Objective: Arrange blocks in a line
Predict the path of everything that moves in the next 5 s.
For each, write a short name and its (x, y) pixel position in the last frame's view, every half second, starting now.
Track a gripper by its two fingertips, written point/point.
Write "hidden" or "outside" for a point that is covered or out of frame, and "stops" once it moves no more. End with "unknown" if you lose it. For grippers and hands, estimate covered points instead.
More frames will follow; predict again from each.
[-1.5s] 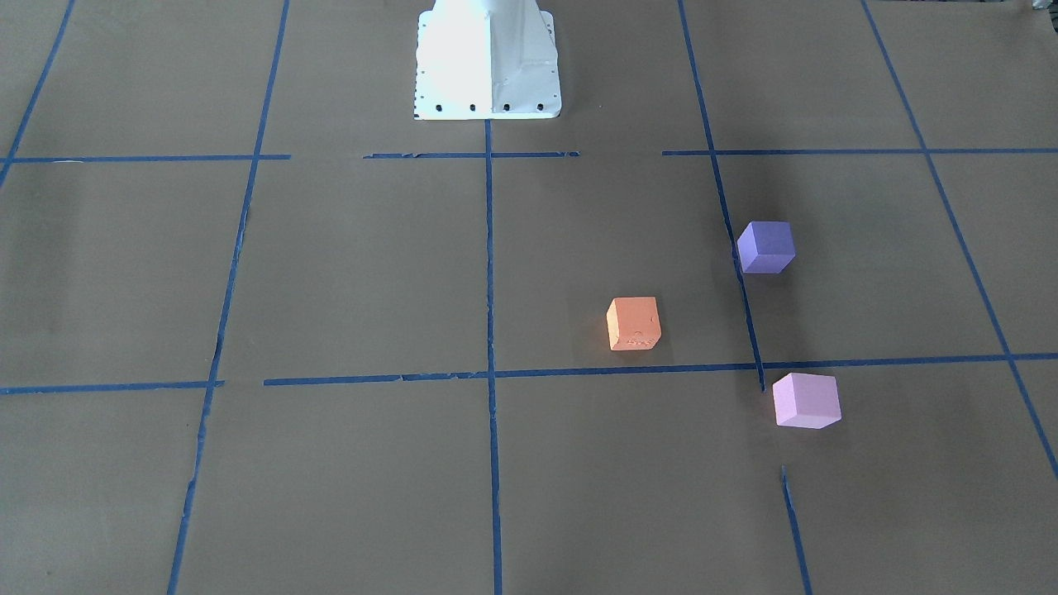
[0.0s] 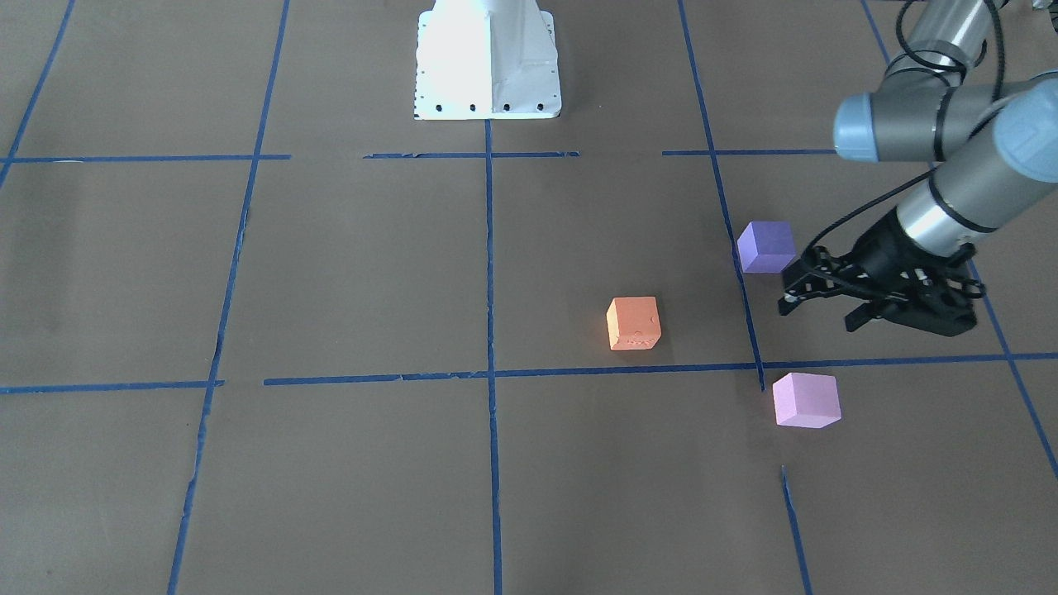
orange block: (633, 324) (633, 324) (633, 324) (644, 324) (694, 322) (743, 321) (765, 320) (777, 320) (790, 319) stops
black gripper: (784, 309)/(851, 324) (720, 314)/(782, 325) (657, 320)/(713, 325) (620, 323)/(671, 325) (670, 321)/(721, 324) (719, 319)/(771, 323) (744, 318)/(796, 320) (759, 317)/(814, 316) (775, 316)/(831, 312) outside outside

